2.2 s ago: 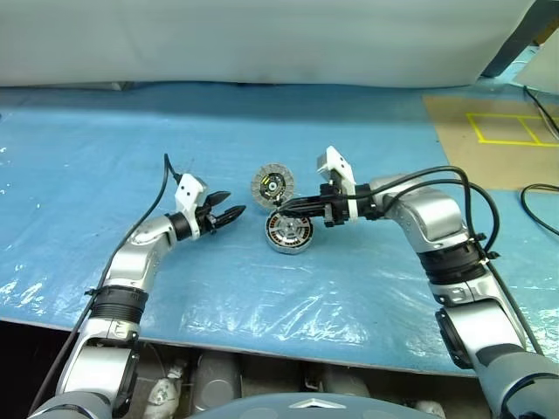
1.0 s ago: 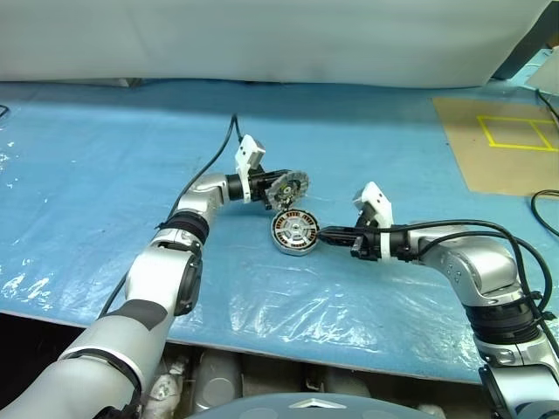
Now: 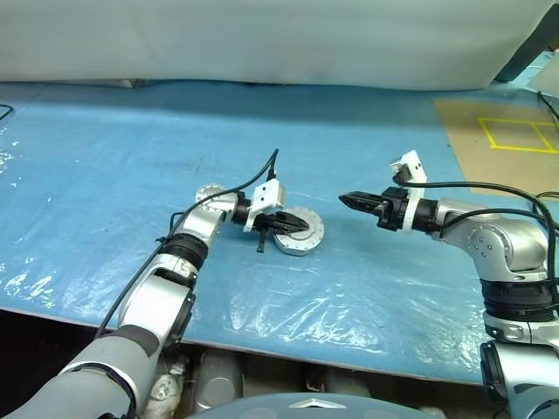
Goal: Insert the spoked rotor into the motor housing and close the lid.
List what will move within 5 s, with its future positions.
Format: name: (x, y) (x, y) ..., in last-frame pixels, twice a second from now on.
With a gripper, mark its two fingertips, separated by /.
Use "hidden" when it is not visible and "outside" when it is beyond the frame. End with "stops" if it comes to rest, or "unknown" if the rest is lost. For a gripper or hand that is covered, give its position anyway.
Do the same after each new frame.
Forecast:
round silver motor lid: (299, 228) (295, 226) (294, 225) (291, 227) (285, 230) (282, 233) (287, 232) stops
left gripper: (308, 225)/(309, 228) (307, 192)/(308, 195) (274, 212)/(276, 215) (264, 211)/(266, 214) (262, 215)/(264, 217) (259, 219)/(261, 221) (259, 222)/(260, 224) stops
right gripper: (338, 198)/(340, 196) (315, 204)/(319, 197) (287, 228)/(296, 203) (284, 236)/(294, 209) (284, 227)/(290, 213) (289, 220)/(290, 216) (286, 226)/(293, 207) (278, 237)/(288, 205) (277, 244)/(285, 210) (277, 243)/(284, 212) (280, 238)/(286, 212)

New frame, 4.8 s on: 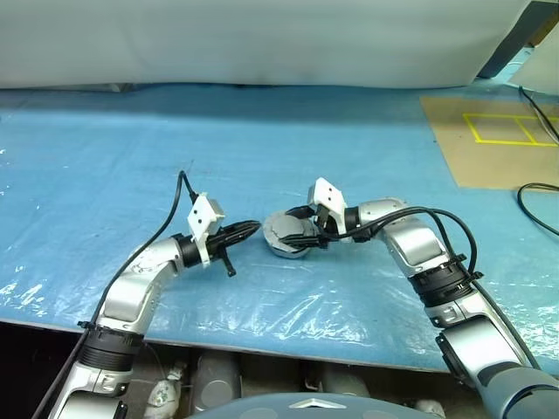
left gripper: (259, 223)/(261, 225) (261, 224)/(263, 227) (265, 221)/(266, 223) (270, 222)/(271, 225) (276, 219)/(277, 222) (273, 220)/(274, 223) (266, 224)/(268, 226) (266, 226)/(268, 228) (269, 227)/(271, 230) stops
right gripper: (279, 239)/(285, 213) (283, 236)/(289, 210) (280, 237)/(286, 209) (280, 238)/(286, 211) (278, 238)/(284, 211) (274, 237)/(281, 210) (273, 237)/(280, 210) (274, 237)/(281, 211) (279, 227)/(290, 203) (289, 210)/(304, 191) (293, 217)/(304, 211)

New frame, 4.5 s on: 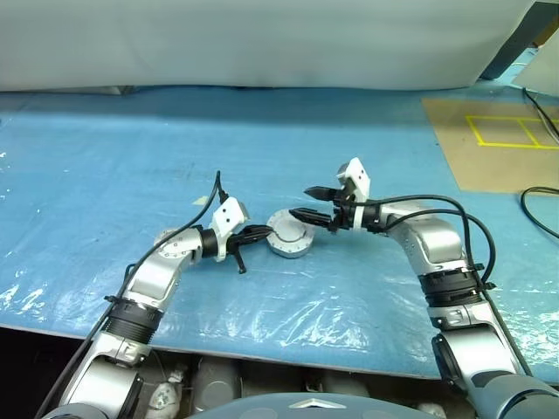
round silver motor lid: (290, 230) (288, 230) (286, 230) (286, 230) (280, 227) (279, 224) (261, 194) (258, 177) (256, 168) stops
round motor housing with spoked rotor: (290, 235) (288, 234) (286, 234) (286, 233) (281, 231) (279, 228) (261, 199) (259, 182) (256, 173) stops
left gripper: (272, 228)/(273, 230) (270, 229)/(272, 232) (269, 230)/(270, 233) (268, 231)/(269, 234) (263, 229)/(263, 232) (249, 210)/(251, 212) (232, 190)/(232, 196) (209, 164)/(212, 177) (233, 172)/(235, 187) (258, 167)/(255, 183) (258, 162)/(256, 179)
right gripper: (289, 210)/(304, 191) (293, 217)/(304, 211) (297, 223)/(304, 230) (299, 227)/(304, 238) (295, 224)/(300, 234) (294, 218)/(298, 230) (278, 189)/(282, 203) (278, 173)/(281, 187) (276, 164)/(280, 179) stops

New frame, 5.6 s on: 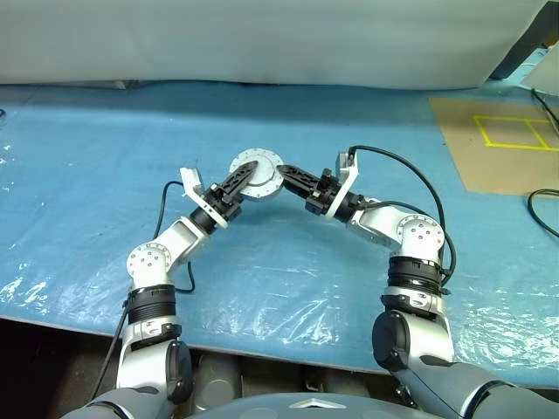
round silver motor lid: (257, 172) (261, 172) (249, 172) (207, 176) (164, 183) stops
round motor housing with spoked rotor: (257, 176) (261, 176) (250, 176) (207, 181) (165, 188) stops
left gripper: (258, 161)/(256, 178) (262, 162)/(260, 178) (250, 161)/(248, 178) (207, 162)/(207, 179) (162, 167)/(165, 183) (106, 192)/(107, 202) (248, 200)/(268, 215) (247, 189)/(270, 205) (250, 192)/(272, 209) (244, 183)/(267, 199) (227, 182)/(253, 193)
right gripper: (276, 167)/(279, 182) (274, 165)/(280, 185) (273, 166)/(281, 193) (274, 176)/(282, 198) (272, 188)/(280, 204) (273, 191)/(282, 204) (308, 192)/(328, 185) (306, 193)/(333, 184) (303, 189)/(329, 182) (304, 189)/(331, 181) (319, 187)/(348, 179)

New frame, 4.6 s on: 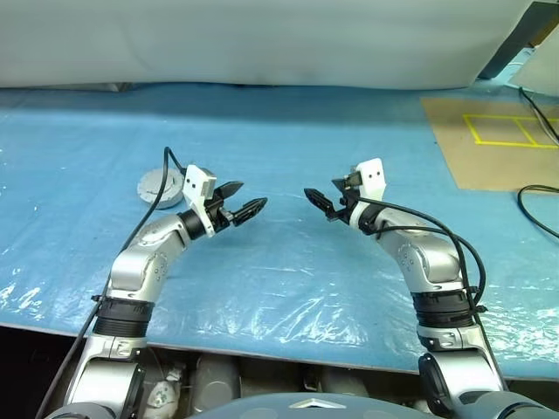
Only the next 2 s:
left gripper: (244, 183)/(267, 199) (222, 181)/(249, 192) (200, 182)/(230, 186) (172, 190)/(212, 189) (174, 185)/(212, 185)
right gripper: (304, 189)/(331, 180) (323, 186)/(352, 179) (344, 186)/(379, 181) (376, 197)/(431, 197) (375, 198)/(429, 198)

